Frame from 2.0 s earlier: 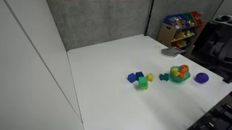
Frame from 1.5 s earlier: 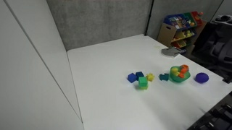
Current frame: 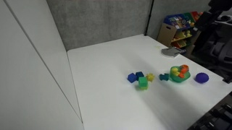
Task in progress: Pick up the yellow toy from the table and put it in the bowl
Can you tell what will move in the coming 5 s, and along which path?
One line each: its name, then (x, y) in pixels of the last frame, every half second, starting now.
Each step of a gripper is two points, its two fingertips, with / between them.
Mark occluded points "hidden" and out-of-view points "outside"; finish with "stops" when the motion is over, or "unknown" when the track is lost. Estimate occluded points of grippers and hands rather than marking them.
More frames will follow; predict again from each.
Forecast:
yellow spiky toy: (150, 77) (150, 77) (150, 77) (150, 77) (150, 77) (150, 77) (150, 77) (151, 77) (152, 74) (154, 71) (154, 66)
gripper: (201, 32)/(192, 35) (183, 43)/(177, 47) (176, 47)/(171, 52) (173, 52)/(170, 57) (163, 60)/(162, 66) (155, 63)/(153, 69) (151, 68)/(150, 74) (149, 73)/(148, 78) (148, 75)/(147, 79) (149, 71)/(149, 73) (158, 64)/(158, 64)

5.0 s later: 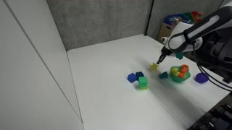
yellow spiky toy: (154, 66) (155, 66) (155, 66) (155, 67) (154, 67) (154, 67) (155, 66) (156, 64) (162, 62) (172, 65) (182, 67)
gripper: (158, 64)/(158, 64) (167, 60)/(165, 62) (167, 56)/(164, 61) (165, 57)/(161, 62) (162, 60)/(157, 64) (159, 63)/(155, 65) (156, 64)/(155, 65) (156, 61)/(155, 62) (163, 59)/(162, 59) (174, 61)/(173, 61) (184, 64)/(183, 65)

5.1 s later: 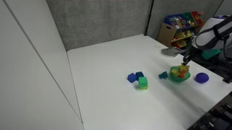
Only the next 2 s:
yellow spiky toy: (184, 68) (182, 73) (181, 75) stops
gripper: (185, 65)/(184, 65) (190, 67)/(185, 69) (194, 62)/(187, 66) (197, 54)/(188, 57) (205, 39)/(193, 42)

